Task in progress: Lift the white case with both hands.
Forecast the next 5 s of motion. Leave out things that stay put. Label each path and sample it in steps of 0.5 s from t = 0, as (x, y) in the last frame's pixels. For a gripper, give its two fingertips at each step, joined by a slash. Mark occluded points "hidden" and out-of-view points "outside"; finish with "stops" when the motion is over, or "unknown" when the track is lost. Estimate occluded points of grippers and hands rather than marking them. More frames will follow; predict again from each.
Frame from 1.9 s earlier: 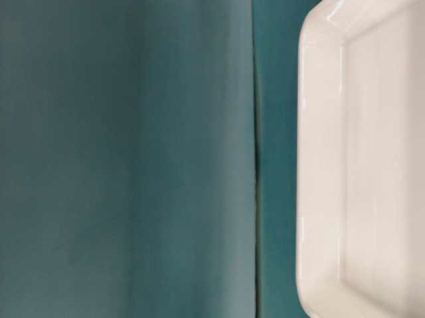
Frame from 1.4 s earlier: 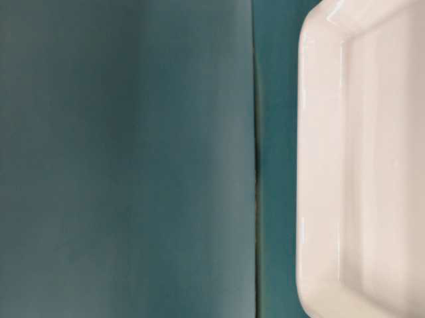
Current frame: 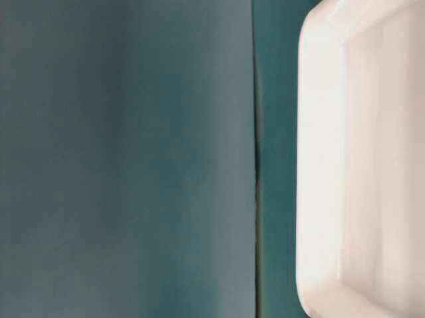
white plastic case: (373, 160) (373, 160) (373, 161) (373, 162) (373, 162) (373, 163) (359, 154) (298, 150) (232, 150) (168, 151) (62, 137)
left gripper: outside outside outside outside outside outside (311, 315)/(304, 317) (251, 315)/(246, 317) outside outside outside
right gripper: outside outside (322, 15)/(314, 17) (338, 10)/(331, 12) (355, 5)/(347, 6) (365, 2)/(357, 3) outside outside outside outside outside

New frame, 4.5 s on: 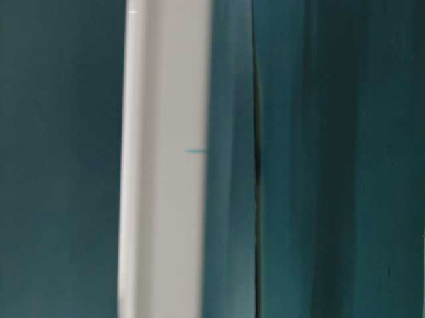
white plastic case: (165, 151) (56, 136) (16, 136) (1, 149) hidden (5, 142) (126, 145) (246, 147) (295, 150) (345, 152) (363, 153)
left gripper: outside outside outside outside outside outside outside (213, 307)/(209, 317) (268, 310)/(264, 317) (323, 313)/(319, 317) (340, 313)/(335, 317)

